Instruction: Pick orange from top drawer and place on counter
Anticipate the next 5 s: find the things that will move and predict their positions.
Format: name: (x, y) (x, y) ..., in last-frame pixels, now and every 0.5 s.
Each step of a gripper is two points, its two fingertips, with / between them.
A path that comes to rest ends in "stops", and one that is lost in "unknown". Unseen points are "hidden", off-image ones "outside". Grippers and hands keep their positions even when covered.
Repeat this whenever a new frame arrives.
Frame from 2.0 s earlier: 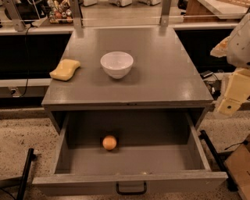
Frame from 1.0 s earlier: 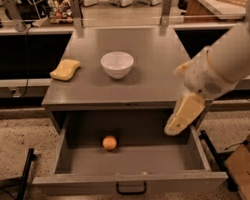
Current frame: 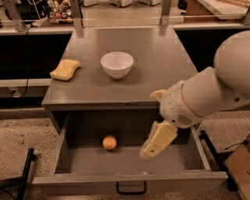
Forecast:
robot gripper: (150, 96)/(142, 156) (138, 107)/(127, 167) (130, 113)/(118, 169) (131, 118)/(117, 166) (129, 119)/(113, 162) (130, 117)/(112, 159) (131, 115)/(110, 156) (131, 114)/(108, 153) (130, 114)/(107, 152) (126, 116)/(106, 151) (119, 120)/(105, 145)

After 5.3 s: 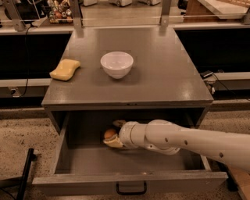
orange: (111, 136) (114, 133) (116, 133) (131, 136) (145, 138) (162, 133) (173, 110) (178, 85) (170, 71) (166, 72) (164, 77)
robot gripper: (114, 123)/(104, 141) (113, 124)/(106, 139) (115, 123)/(109, 139) (127, 125)/(123, 143) (140, 127)/(138, 148) (155, 122)/(155, 143) (167, 99)/(166, 118) (174, 75)/(170, 90) (169, 61)/(162, 73) (166, 63)/(158, 74) (164, 69)/(156, 79)

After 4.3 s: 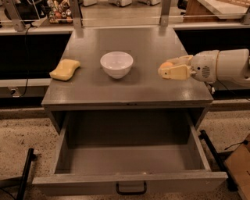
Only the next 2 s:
orange: (167, 70) (165, 75) (163, 78) (162, 79) (162, 80)
robot gripper: (166, 61)/(159, 72) (164, 67)/(157, 77) (163, 70)/(155, 80) (162, 71)/(154, 81) (161, 73)/(154, 82)

